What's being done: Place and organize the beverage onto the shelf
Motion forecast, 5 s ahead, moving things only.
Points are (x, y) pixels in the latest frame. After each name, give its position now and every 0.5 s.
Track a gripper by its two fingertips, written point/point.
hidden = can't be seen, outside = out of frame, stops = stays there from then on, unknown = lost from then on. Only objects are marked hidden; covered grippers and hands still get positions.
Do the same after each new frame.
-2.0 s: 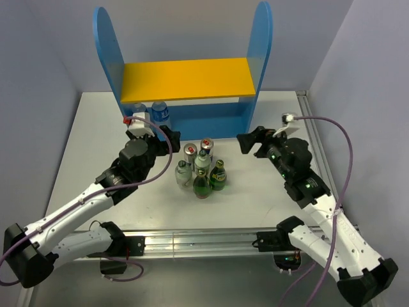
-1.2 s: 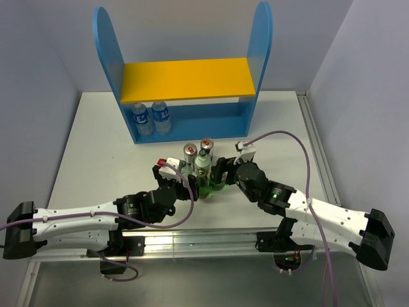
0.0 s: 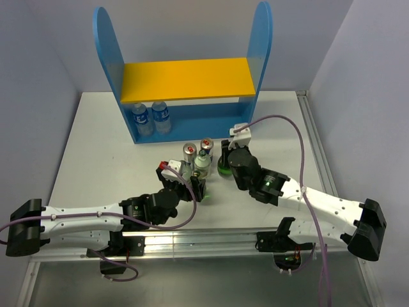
green glass bottle: (226, 162) (234, 86) (232, 66) (239, 64) stops
green glass bottle: (199, 186) (199, 186) (199, 186) (199, 186) (199, 186) (199, 186) hidden hidden hidden (212, 148) (200, 71)
robot's left gripper: (182, 173)/(204, 179) (181, 173)/(203, 179) (181, 174)/(203, 180) (182, 175)/(204, 182) (183, 176)/(205, 183) (185, 177)/(207, 184) (192, 172)/(214, 179) (198, 167)/(206, 169) (201, 166)/(209, 168) (213, 122)/(222, 124) (198, 45)/(207, 47)
robot's right gripper: (223, 146)/(231, 144) (236, 59)/(246, 59) (226, 39)/(235, 39) (237, 39)/(246, 39) (231, 43)/(257, 45) (244, 55)/(271, 60) (247, 92)/(273, 97) (246, 117)/(270, 120) (247, 119)/(271, 122) (255, 121)/(279, 126) (260, 121)/(283, 128)

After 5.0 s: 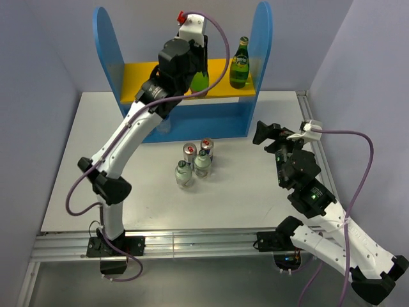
green glass bottle: (200, 72) (201, 66) (217, 66) (220, 67) stops
robot's left gripper: (198, 47)/(207, 48) (203, 44)/(210, 46) (222, 43)/(229, 47) (223, 40)/(240, 51) (188, 56)/(212, 68) (172, 151)/(195, 160) (170, 178)/(192, 183) (176, 181)/(197, 185) (176, 171)/(194, 172) (178, 170)/(194, 172) (177, 139)/(196, 142)
robot's right gripper: (260, 121)/(283, 127) (260, 125)/(283, 131) (261, 125)/(284, 131) (261, 125)/(284, 131) (260, 126)/(283, 132) (258, 126)/(280, 132) (256, 126)/(279, 132) (255, 127)/(277, 133) stops

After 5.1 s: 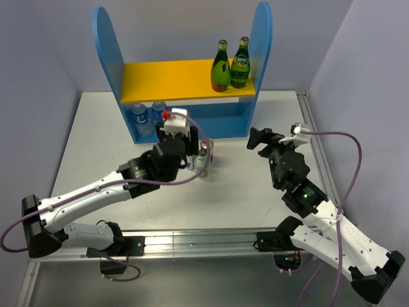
robot's left gripper: (175, 130)/(195, 132) (144, 78)/(164, 78) (130, 76)/(148, 75) (126, 76)/(150, 72) (128, 86)/(155, 83) (166, 142)/(188, 148) (187, 178)/(206, 184) (197, 166)/(217, 170) (199, 158)/(217, 160) (197, 161)/(213, 164) (190, 133)/(208, 135)
robot's right gripper: (253, 128)/(275, 133) (255, 128)/(277, 134) (255, 129)/(277, 135) (255, 130)/(276, 136) (257, 130)/(278, 137) (261, 131)/(281, 140) (259, 132)/(280, 141) stops

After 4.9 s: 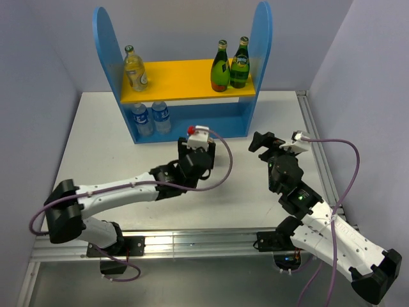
robot's left gripper: (191, 146)/(209, 149) (160, 70)/(180, 69) (156, 70)/(174, 70) (148, 69)/(166, 67) (144, 72)/(167, 69) (146, 80)/(171, 77) (158, 138)/(182, 138) (174, 168)/(195, 171) (184, 152)/(197, 152) (186, 142)/(197, 143) (189, 118)/(201, 119)
robot's right gripper: (257, 132)/(278, 141) (256, 132)/(277, 140) (258, 132)/(278, 141) (257, 132)/(278, 141) (257, 132)/(278, 141) (257, 132)/(278, 141) (239, 136)/(260, 137) (219, 145)/(240, 142) stops

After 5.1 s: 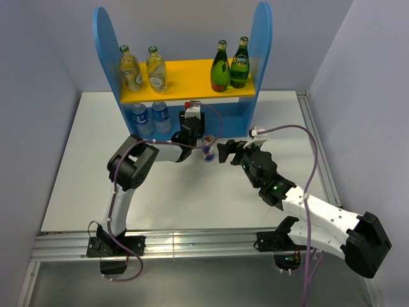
silver and blue can: (208, 148) (208, 148) (208, 149) (206, 155) (202, 170) (198, 173) (196, 171) (204, 169) (217, 137) (222, 130) (222, 130)
robot's left gripper: (189, 119)/(201, 120) (191, 117)/(207, 117) (187, 122)/(206, 123) (185, 126)/(205, 128) (186, 125)/(206, 127) (181, 123)/(202, 125) (176, 121)/(196, 122) (175, 121)/(196, 122) (175, 126)/(196, 128) (191, 145)/(208, 153) (203, 156)/(218, 166)
robot's right gripper: (218, 144)/(239, 141) (219, 144)/(239, 141) (219, 143)/(240, 141) (215, 145)/(235, 143) (196, 161)/(216, 155) (190, 167)/(211, 164) (189, 170)/(207, 168) (199, 170)/(213, 169) (210, 131)/(225, 132) (216, 131)/(230, 133) (215, 125)/(229, 128)

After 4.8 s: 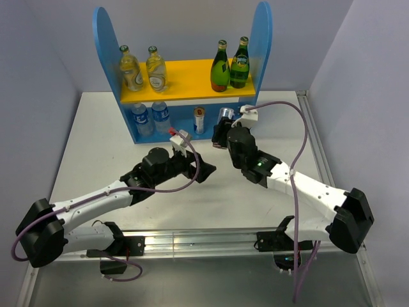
silver and blue can: (223, 128) (220, 133) (217, 139) (217, 143) (219, 146) (220, 147) (223, 147) (226, 145) hidden hidden hidden
robot's left gripper: (200, 157)/(215, 167) (208, 152)/(222, 163) (212, 150)/(226, 161) (212, 150)/(227, 161) (215, 150)/(229, 162) (215, 153)/(227, 166) (193, 152)/(209, 159) (183, 151)/(201, 155) (176, 147)/(194, 150) stops
robot's right gripper: (216, 126)/(230, 128) (213, 130)/(227, 132) (209, 138)/(221, 138) (209, 142)/(221, 142) (212, 145)/(224, 145) (211, 149)/(224, 149) (219, 144)/(230, 144) (217, 145)/(229, 145) (216, 140)/(228, 140) (212, 113)/(224, 114) (215, 110)/(227, 112)

